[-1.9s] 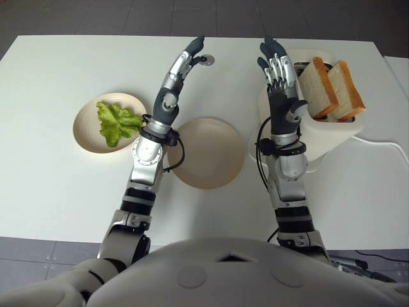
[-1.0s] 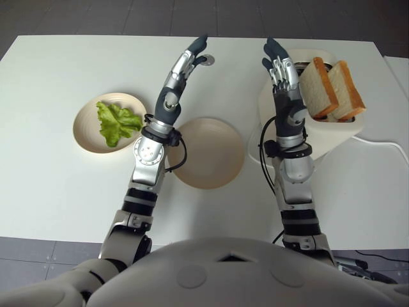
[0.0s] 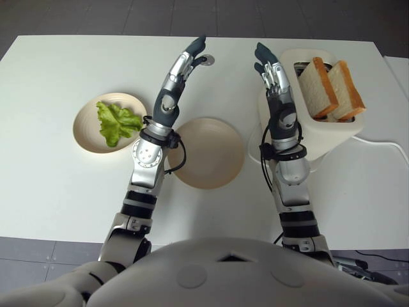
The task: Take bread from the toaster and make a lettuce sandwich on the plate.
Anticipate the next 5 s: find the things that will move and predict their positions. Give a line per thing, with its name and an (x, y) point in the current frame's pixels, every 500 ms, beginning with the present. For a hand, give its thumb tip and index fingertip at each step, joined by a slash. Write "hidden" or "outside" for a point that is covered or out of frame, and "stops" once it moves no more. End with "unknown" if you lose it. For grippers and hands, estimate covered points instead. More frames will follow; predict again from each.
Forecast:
white bread slice: (342, 93) (342, 93) (342, 93) (341, 89) (364, 54) (334, 65) (270, 108) (205, 151) (201, 149) (199, 148) (205, 153)
green lettuce leaf: (117, 123) (117, 123) (117, 123) (117, 123) (117, 123) (117, 123) (118, 123) (118, 123) (117, 121) (132, 117) (187, 138)
left robot hand: (168, 99)/(205, 35) (166, 99)/(203, 36) (164, 99)/(200, 36) (163, 100)/(199, 38) (152, 98)/(179, 27) (142, 106)/(160, 44) (132, 120)/(140, 80) (122, 134)/(121, 116) (124, 132)/(121, 116) (142, 123)/(134, 107) (192, 148)/(193, 129)
right robot hand: (293, 116)/(258, 43) (313, 116)/(297, 59) (333, 115)/(336, 75) (338, 104)/(348, 82) (380, 54)/(391, 42) (355, 58)/(365, 50) (285, 100)/(294, 90) (215, 141)/(224, 130) (234, 141)/(219, 110) (249, 138)/(223, 92) (258, 133)/(229, 80)

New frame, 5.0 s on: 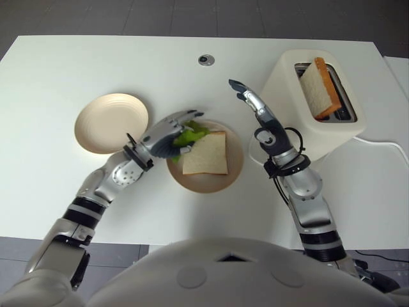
white bread slice: (205, 153) (209, 156) (209, 156) (209, 156) (209, 156) (209, 156) (209, 156) (209, 156) (210, 155) (211, 155) (213, 154)
white bread slice: (319, 91) (319, 91) (319, 91) (319, 91) (316, 86) (310, 73) (303, 60) (285, 68) (251, 107) (217, 146) (210, 156)
green lettuce leaf: (187, 138) (206, 154) (206, 153) (206, 153) (206, 153) (206, 153) (206, 153) (207, 153) (207, 152) (207, 152) (210, 152)
left robot hand: (192, 148)/(193, 129) (209, 173)/(207, 145) (207, 161)/(220, 118) (211, 161)/(223, 117) (205, 154)/(217, 108) (184, 137)/(198, 85) (164, 120)/(179, 62) (159, 123)/(177, 65) (175, 158)/(199, 109) (192, 193)/(221, 152) (196, 200)/(225, 161)
right robot hand: (258, 133)/(229, 80) (258, 133)/(229, 79) (289, 134)/(260, 51) (312, 119)/(309, 63) (327, 99)/(339, 62) (328, 73)/(340, 43) (329, 47)/(342, 24) (313, 47)/(324, 31) (272, 88)/(279, 75) (230, 129)/(234, 120) (252, 112)/(241, 112)

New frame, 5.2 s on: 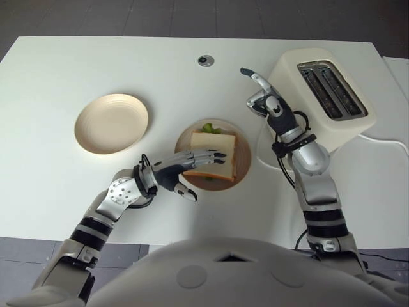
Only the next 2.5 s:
white bread slice: (215, 153) (213, 150) (209, 122) (206, 102) stops
white bread slice: (210, 157) (210, 150) (206, 121) (204, 102) stops
green lettuce leaf: (212, 153) (209, 148) (205, 119) (203, 100) stops
round beige plate: (213, 154) (212, 151) (209, 121) (207, 102) stops
left robot hand: (196, 200)/(225, 162) (195, 223)/(209, 218) (193, 173)/(199, 165) (102, 117)/(133, 50) (75, 114)/(133, 15) (113, 109)/(172, 22)
right robot hand: (268, 100)/(249, 104) (245, 223)/(229, 214) (235, 180)/(227, 170) (281, 128)/(285, 64) (346, 118)/(325, 9) (353, 116)/(315, 6)

